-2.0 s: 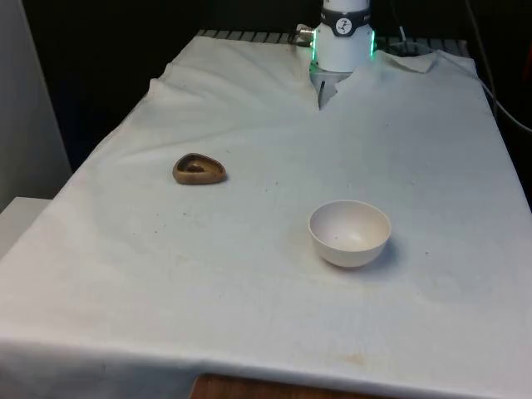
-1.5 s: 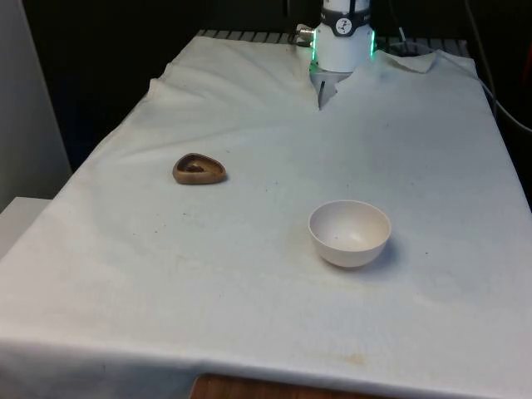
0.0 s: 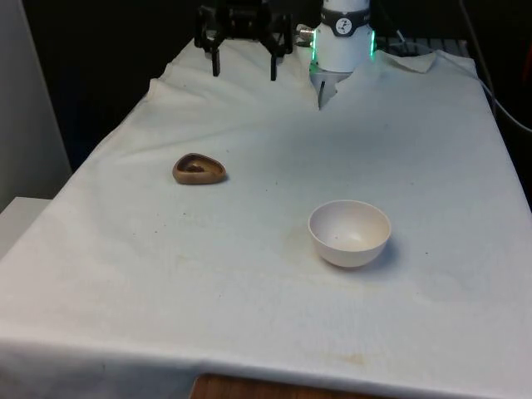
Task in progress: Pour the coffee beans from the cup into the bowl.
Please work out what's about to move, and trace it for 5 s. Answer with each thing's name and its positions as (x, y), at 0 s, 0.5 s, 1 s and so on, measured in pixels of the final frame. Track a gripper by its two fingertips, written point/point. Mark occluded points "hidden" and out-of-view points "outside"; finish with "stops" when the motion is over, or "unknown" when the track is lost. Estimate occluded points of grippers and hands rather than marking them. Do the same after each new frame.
brown wooden cup: (199, 169) (199, 169) (199, 169) (199, 169) (199, 169) (199, 169) (199, 169) (199, 169) (197, 168) (190, 168) (184, 167)
dark coffee beans: (195, 170) (195, 170) (195, 170) (195, 170) (195, 170) (195, 170) (195, 170) (195, 170) (192, 169) (185, 169) (180, 168)
black robot gripper: (216, 75)/(274, 79) (194, 91)/(248, 96) (172, 108)/(225, 113) (155, 124)/(206, 127) (145, 138)/(194, 140) (145, 150)/(193, 152) (145, 158)/(192, 159) (144, 164)/(190, 162) (145, 166)/(183, 164) (155, 170)/(172, 167) (157, 170)/(167, 167)

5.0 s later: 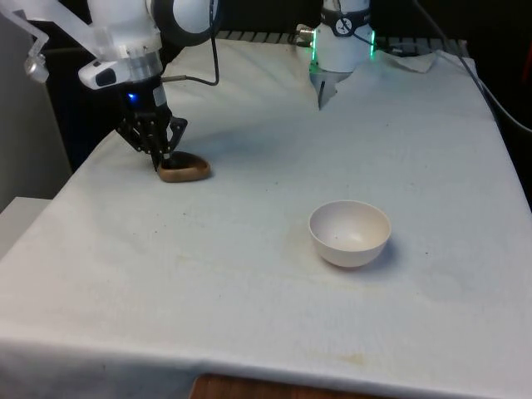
brown wooden cup: (184, 167) (180, 158) (180, 146) (189, 138) (203, 133) (217, 125) (233, 120) (244, 121) (252, 126) (259, 135) (271, 144)
dark coffee beans: (180, 168) (177, 159) (175, 150) hidden hidden hidden hidden hidden hidden hidden hidden
black robot gripper: (157, 170)/(167, 167) (153, 161)/(164, 158) (152, 150)/(164, 146) (159, 142)/(171, 139) (171, 137)/(184, 134) (185, 128)/(199, 126) (199, 122)/(214, 121) (209, 121)/(224, 120) (216, 124)/(232, 123) (223, 131)/(239, 131) (234, 137)/(252, 138)

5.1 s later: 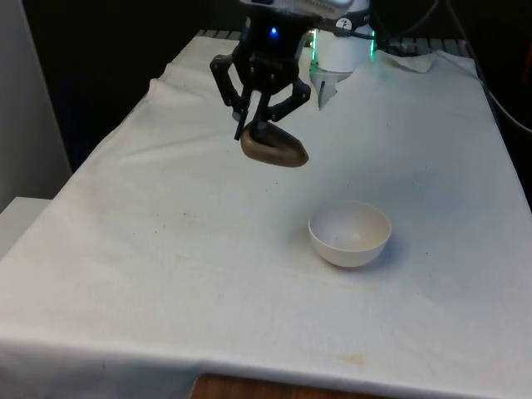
brown wooden cup: (274, 145) (284, 155) (292, 162) (297, 168) (301, 172) (306, 177) (307, 178) (307, 179) (306, 177) stops
black robot gripper: (237, 139)/(255, 140) (249, 147)/(267, 150) (257, 153)/(274, 155) (263, 156)/(280, 159) (269, 158)/(285, 163) (276, 160)/(290, 167) (278, 159)/(292, 167) (280, 157)/(293, 165) (282, 153)/(293, 163) (284, 149)/(294, 161) (288, 147)/(297, 158)

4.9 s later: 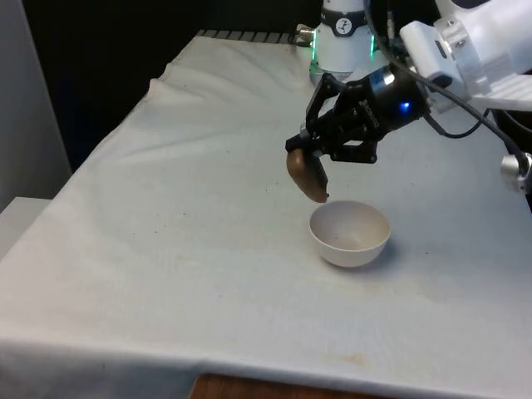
brown wooden cup: (308, 175) (310, 174) (315, 172) (319, 170) (321, 170) (323, 170) (328, 165) (333, 158) (339, 152) (338, 150) (335, 149)
dark coffee beans: (325, 192) (338, 222) (347, 241) (351, 245) stops
black robot gripper: (287, 147)/(296, 159) (292, 145)/(299, 157) (299, 140)/(306, 153) (305, 138)/(311, 151) (309, 137)/(315, 150) (313, 137)/(318, 149) (319, 132)/(323, 144) (327, 124)/(329, 137) (333, 118)/(335, 130) (333, 116)/(335, 129) (330, 114)/(331, 127)

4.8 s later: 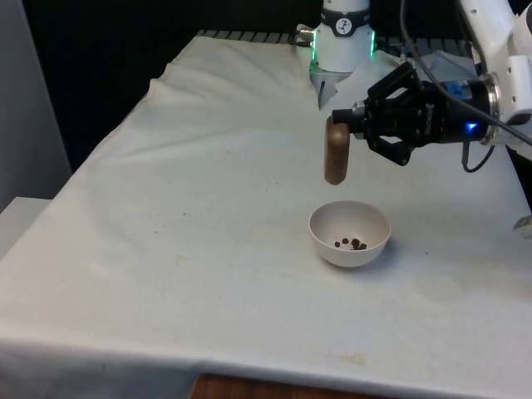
brown wooden cup: (337, 150) (332, 147) (327, 142) (320, 133) (314, 122) (310, 107) (310, 95) (310, 89) (308, 97) (306, 105) (304, 99)
black robot gripper: (332, 116)/(333, 129) (327, 110)/(328, 124) (321, 105)/(323, 118) (313, 95)/(315, 108) (306, 84)/(309, 97) (301, 68)/(305, 83) (299, 55)/(303, 70) (296, 50)/(301, 64) (291, 60)/(299, 74) (286, 70)/(296, 83) (282, 67)/(293, 79)

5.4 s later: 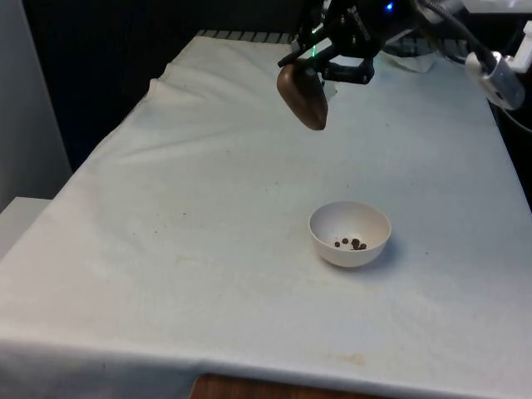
brown wooden cup: (303, 95) (297, 87) (292, 82) (290, 80) (290, 86) (288, 92) (281, 105) (275, 120) (269, 135) (265, 148) (262, 159)
black robot gripper: (279, 64)/(291, 76) (273, 58)/(285, 69) (267, 54)/(281, 65) (264, 54)/(279, 65) (263, 64)/(279, 73) (261, 69)/(277, 78) (254, 83)/(270, 92) (248, 100)/(264, 108) (243, 116)/(259, 123) (238, 132)/(254, 138) (234, 144)/(249, 150)

